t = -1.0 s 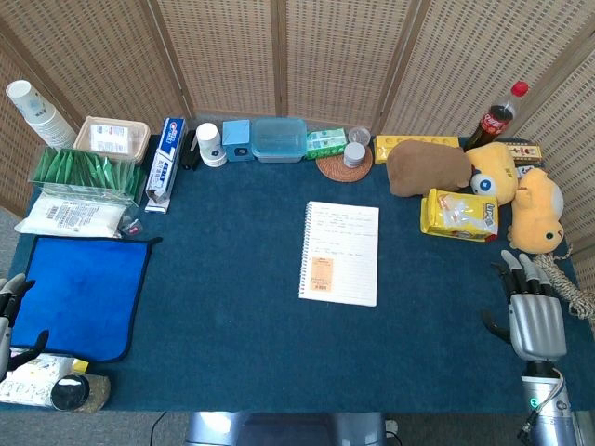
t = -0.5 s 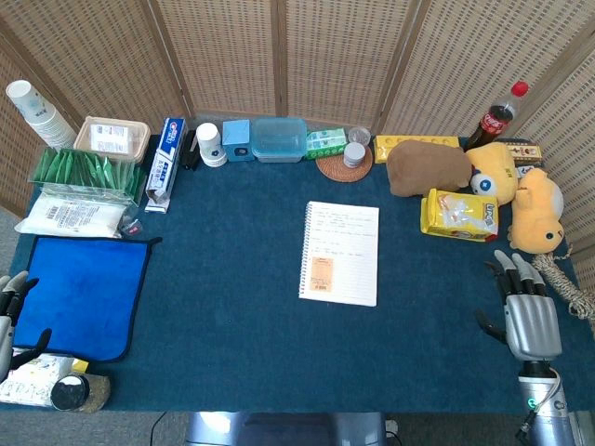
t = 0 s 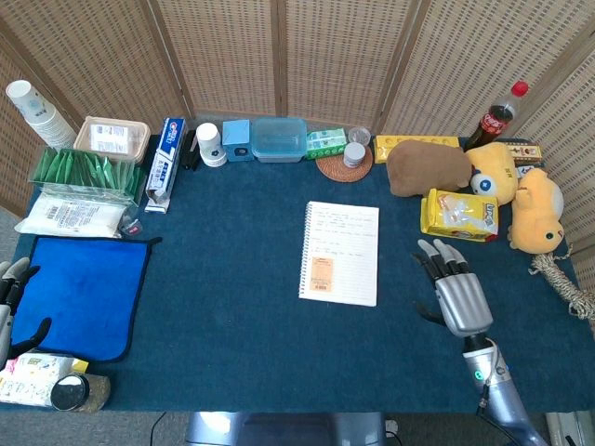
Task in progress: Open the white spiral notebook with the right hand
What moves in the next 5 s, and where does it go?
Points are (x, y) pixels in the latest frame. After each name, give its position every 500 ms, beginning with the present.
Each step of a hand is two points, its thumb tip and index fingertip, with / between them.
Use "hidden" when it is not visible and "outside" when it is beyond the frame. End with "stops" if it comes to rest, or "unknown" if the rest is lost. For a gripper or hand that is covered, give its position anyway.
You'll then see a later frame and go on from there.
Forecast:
white spiral notebook: (339, 253) (339, 253) (339, 253) (339, 252) (335, 249) (329, 243) (322, 236) (320, 231) (318, 230) (315, 230) (293, 226)
left robot hand: (48, 319)/(39, 267) (49, 313)/(40, 260) (50, 315)/(41, 262) (50, 316)/(40, 264) (49, 317)/(38, 265) (48, 317)/(36, 265) (45, 318)/(31, 267) (39, 322)/(24, 271) (33, 326)/(17, 275) (26, 330)/(7, 280) (20, 336)/(0, 286)
right robot hand: (416, 303)/(412, 254) (387, 304)/(372, 254) (384, 308)/(366, 259) (380, 308)/(362, 262) (374, 303)/(357, 257) (365, 292)/(352, 243) (349, 274)/(343, 222) (329, 258)/(324, 203) (306, 255)/(292, 194) (275, 241)/(265, 182) (255, 241)/(241, 182)

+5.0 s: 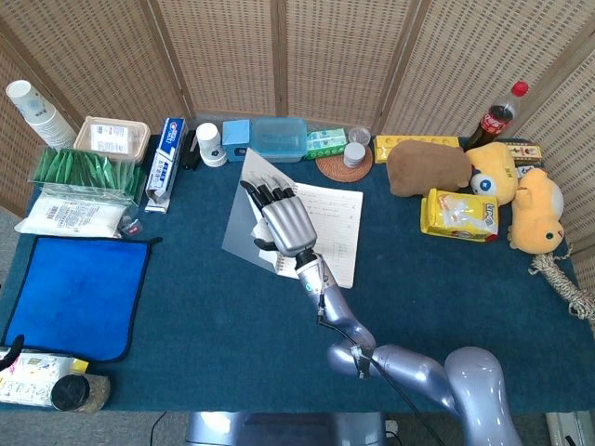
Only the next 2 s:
left robot hand: (20, 336)/(0, 286) (24, 336)/(6, 285) (40, 334)/(27, 283) (55, 325)/(46, 275) (59, 327)/(50, 278)
right robot hand: (255, 241)/(241, 182) (265, 241)/(251, 181) (314, 242)/(307, 183) (407, 266)/(408, 209) (456, 301)/(466, 244)

